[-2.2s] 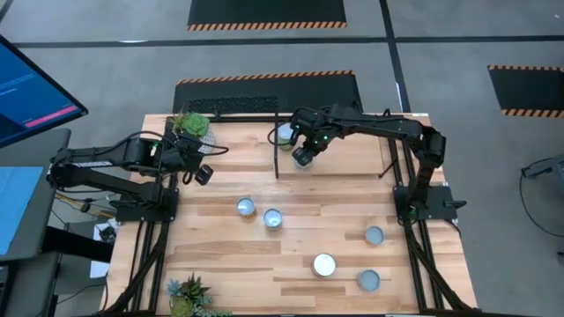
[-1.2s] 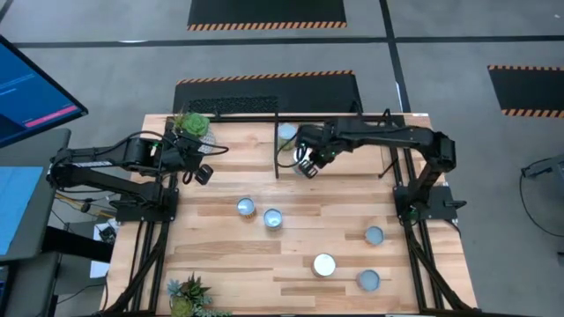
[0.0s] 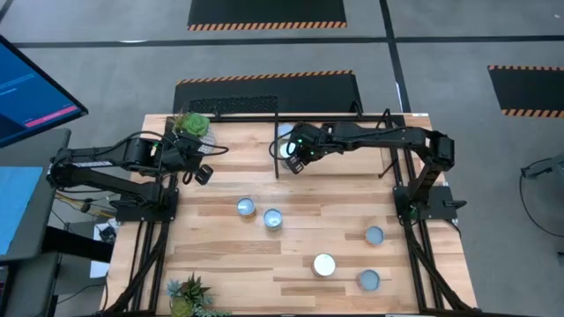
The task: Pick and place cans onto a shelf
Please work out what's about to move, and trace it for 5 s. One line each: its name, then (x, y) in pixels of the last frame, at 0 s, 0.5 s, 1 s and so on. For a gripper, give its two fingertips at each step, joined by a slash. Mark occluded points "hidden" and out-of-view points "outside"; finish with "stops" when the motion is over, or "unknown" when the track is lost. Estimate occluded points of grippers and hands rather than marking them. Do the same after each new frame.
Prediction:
robot's left gripper: (204, 154)/(204, 154) (204, 155)/(204, 155) (204, 155)/(204, 155) (221, 153)/(221, 153) (261, 157)/(261, 157) (272, 155)/(272, 155) (272, 153)/(272, 153) (248, 175)/(248, 175) (243, 194)/(244, 197) (234, 186)/(235, 191) (234, 179)/(235, 185)
robot's right gripper: (296, 157)/(299, 155) (302, 158)/(305, 156) (299, 157)/(302, 155) (311, 160)/(313, 158) (350, 144)/(353, 141) (362, 146)/(365, 143) (362, 146)/(365, 143) (354, 164)/(356, 160) (339, 189)/(341, 185) (322, 255)/(324, 247) (323, 262)/(327, 248)

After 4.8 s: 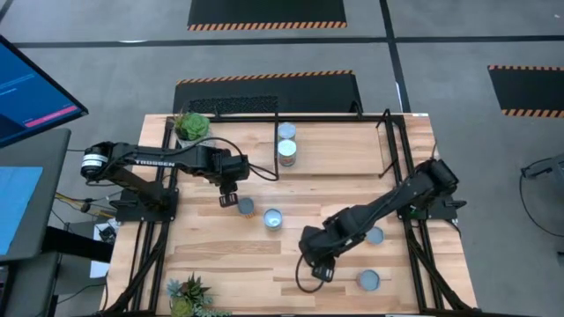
large orange can: hidden hidden hidden (317, 193) (328, 129) (313, 142) (306, 141) stops
robot's right gripper: (320, 265)/(323, 252) (324, 259)/(328, 247) (320, 242)/(320, 241) (324, 171)/(324, 171) (337, 119)/(337, 119) (318, 132)/(318, 132) (312, 132)/(312, 132) (310, 131)/(313, 126) (317, 127)/(320, 122) (321, 125)/(324, 121) (319, 134)/(323, 129)

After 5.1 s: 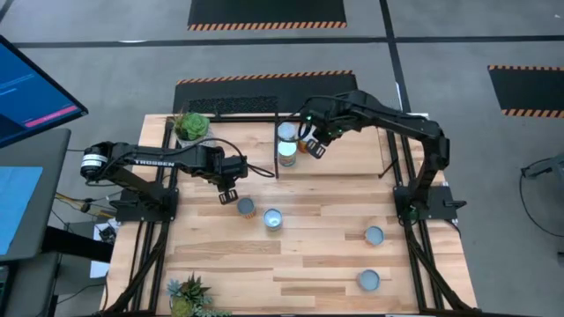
robot's left gripper: (228, 176)/(230, 182) (228, 176)/(230, 182) (228, 178)/(231, 183) (232, 177)/(234, 183) (232, 177)/(234, 182) (235, 174)/(237, 179) (235, 173)/(237, 178) (237, 167)/(239, 172) (234, 160)/(237, 165) stops
robot's right gripper: (320, 136)/(324, 131) (335, 156)/(338, 151) (343, 174)/(346, 169) (341, 196)/(345, 190) (330, 180)/(334, 174) (309, 163)/(311, 157) (313, 167)/(314, 161) (313, 157)/(313, 152) (310, 155)/(309, 150) (310, 150)/(310, 145) (313, 147)/(313, 142)

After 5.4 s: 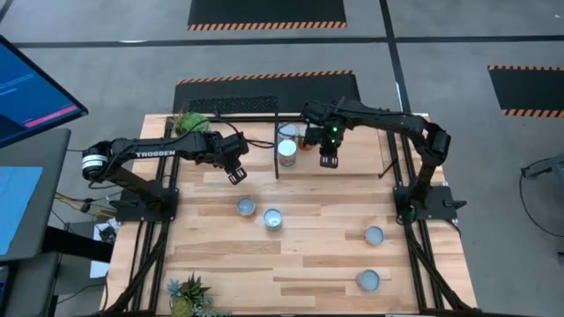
pink-labelled can: (273, 219) (273, 219) (273, 219) (272, 219) (272, 218) (272, 217) (272, 217) (272, 217) (277, 213) (303, 193) (330, 163)
robot's left gripper: (233, 158)/(236, 163) (238, 172)/(240, 177) (228, 163)/(231, 167) (213, 154)/(217, 159) (200, 147)/(204, 151) (194, 144)/(198, 149) stops
robot's right gripper: (324, 158)/(324, 153) (323, 176)/(325, 171) (281, 204)/(284, 199) (276, 219)/(279, 214) (275, 211)/(278, 207) (275, 212)/(278, 207) (275, 211)/(278, 206) (274, 211)/(276, 206) (272, 212)/(273, 208) (287, 192)/(287, 192) (345, 138)/(345, 138)

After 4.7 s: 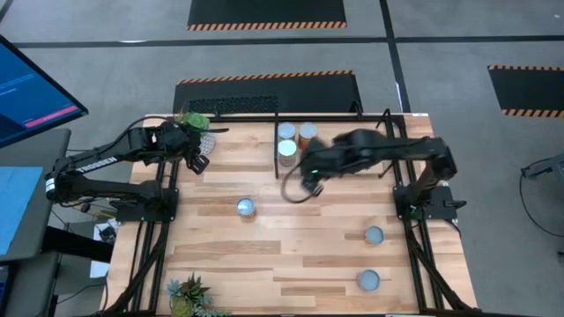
pink-labelled can: (313, 185) (342, 149) (335, 142) (328, 137) stops
small yellow-orange can: (247, 209) (247, 209) (247, 209) (247, 209) (247, 209) (247, 209) (247, 209) (247, 209) (247, 209) (263, 209) (294, 210)
robot's left gripper: (194, 144)/(199, 148) (199, 140)/(203, 144) (199, 139)/(204, 142) (199, 139)/(204, 142) (198, 139)/(203, 142) (199, 140)/(204, 143) (199, 140)/(204, 144) (204, 145)/(209, 149) (218, 171)/(219, 177) (227, 202)/(228, 207) (272, 212)/(273, 218)
robot's right gripper: (317, 165)/(317, 165) (353, 135)/(353, 135) (340, 129)/(340, 129) (333, 128)/(334, 127) (331, 129)/(333, 127) (330, 128)/(333, 125) (327, 122)/(332, 118) (346, 162)/(350, 158) (343, 195)/(348, 191) (364, 207)/(368, 201) (369, 217)/(373, 210)

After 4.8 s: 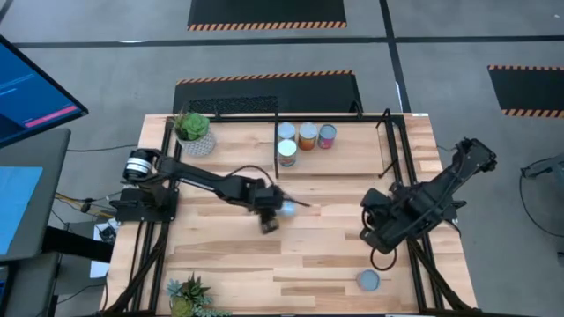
small yellow-orange can: (286, 210) (305, 210) (305, 210) (305, 210) hidden (305, 210) (305, 210) hidden hidden hidden hidden
robot's left gripper: (271, 208)/(273, 214) (244, 215)/(245, 221) (225, 202)/(224, 209) (220, 198)/(222, 203) (219, 194)/(221, 200) (220, 191)/(221, 197) (219, 190)/(221, 196) (219, 190)/(221, 196) (219, 188)/(221, 194) (219, 187)/(222, 193) (220, 184)/(222, 189)
robot's right gripper: (368, 214)/(372, 208) (369, 218)/(373, 211) (347, 205)/(352, 199) (323, 196)/(328, 190) (308, 204)/(313, 200) (306, 198)/(310, 193) (307, 202)/(311, 197) (307, 207)/(311, 202) (303, 203)/(303, 202) (327, 184)/(327, 184) (367, 143)/(367, 143)

